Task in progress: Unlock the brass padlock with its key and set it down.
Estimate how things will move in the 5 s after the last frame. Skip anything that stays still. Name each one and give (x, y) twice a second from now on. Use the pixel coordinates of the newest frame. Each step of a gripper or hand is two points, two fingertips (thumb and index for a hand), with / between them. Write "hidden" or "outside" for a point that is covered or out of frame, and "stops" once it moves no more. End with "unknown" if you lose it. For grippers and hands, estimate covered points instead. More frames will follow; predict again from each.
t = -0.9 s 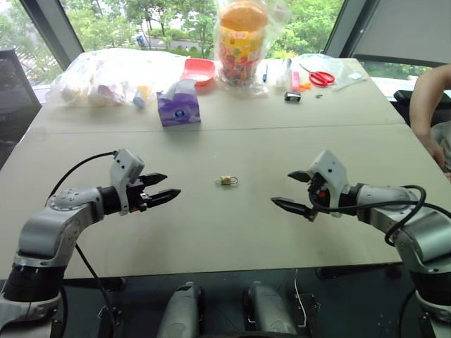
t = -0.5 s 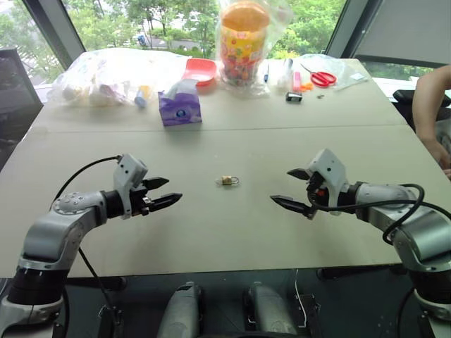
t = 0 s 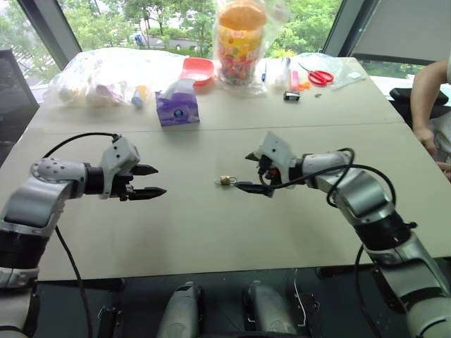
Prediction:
brass padlock: (228, 180) (225, 180) (223, 180) (225, 150) (227, 150) (228, 150) (230, 156) (227, 155) (225, 154) (224, 151) (224, 150)
small silver key: (218, 182) (215, 181) (213, 180) (214, 150) (216, 150) (216, 150) (219, 156) (216, 155) (214, 154) hidden hidden
left gripper: (159, 171)/(167, 191) (164, 178)/(172, 198) (173, 178)/(181, 197) (202, 142)/(213, 152) (213, 144)/(218, 150) (217, 149)/(218, 150) (221, 155)/(221, 156) (219, 150)/(222, 157) (219, 147)/(222, 156) (219, 147)/(221, 152) (219, 147)/(221, 150)
right gripper: (245, 158)/(233, 184) (228, 166)/(222, 189) (220, 175)/(218, 184) (221, 145)/(220, 155) (223, 145)/(221, 155) (223, 145)/(222, 156) (225, 151)/(224, 161) (223, 150)/(222, 161) (224, 147)/(221, 161) (233, 138)/(225, 161) (245, 129)/(230, 153)
human hand on the left: (435, 146)/(433, 156) (424, 137)/(420, 145) (421, 132)/(416, 140) (437, 144)/(432, 150) stops
human hand on the right: (436, 163)/(445, 173) (426, 153)/(435, 164) (424, 151)/(433, 163) (436, 157)/(439, 168) (440, 161)/(443, 171) (441, 164)/(444, 173) (436, 163)/(444, 175) (438, 165)/(445, 175) (439, 166)/(446, 175) stops

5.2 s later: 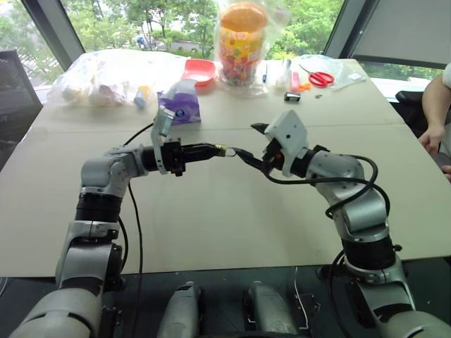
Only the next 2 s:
brass padlock: (224, 151) (223, 154) (229, 161) (241, 180) (233, 186)
left gripper: (219, 146)/(221, 150) (219, 147)/(221, 151) (226, 155)/(227, 159) (236, 174)/(239, 178) (218, 177)/(226, 184)
right gripper: (250, 125)/(232, 148) (247, 132)/(230, 156) (257, 146)/(243, 170) (272, 169)/(259, 194) (273, 170)/(260, 195)
human hand on the right: (443, 168)/(447, 176) (440, 166)/(445, 175) (441, 165)/(445, 175) (442, 160)/(443, 174) (438, 159)/(440, 172)

